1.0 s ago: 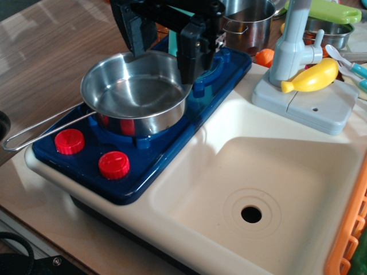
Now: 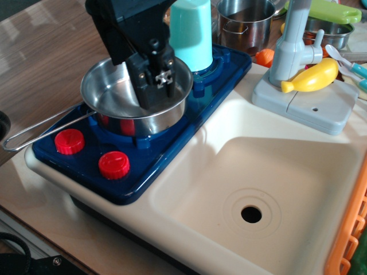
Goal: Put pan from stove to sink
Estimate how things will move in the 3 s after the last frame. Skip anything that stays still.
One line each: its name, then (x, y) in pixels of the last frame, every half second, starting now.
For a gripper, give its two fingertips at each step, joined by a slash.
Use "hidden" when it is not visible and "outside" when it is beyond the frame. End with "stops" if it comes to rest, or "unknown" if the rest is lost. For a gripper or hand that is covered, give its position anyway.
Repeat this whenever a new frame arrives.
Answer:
steel pan with wire handle: (135, 95) (135, 95) (135, 95) (133, 101) (131, 107) (184, 109) (236, 111)
black robot gripper: (119, 64)/(147, 109) (117, 98)/(143, 146) (119, 110)/(135, 151) (137, 127)/(149, 153) (155, 143)/(163, 155) (213, 144)/(223, 159) (271, 144)/(284, 163)

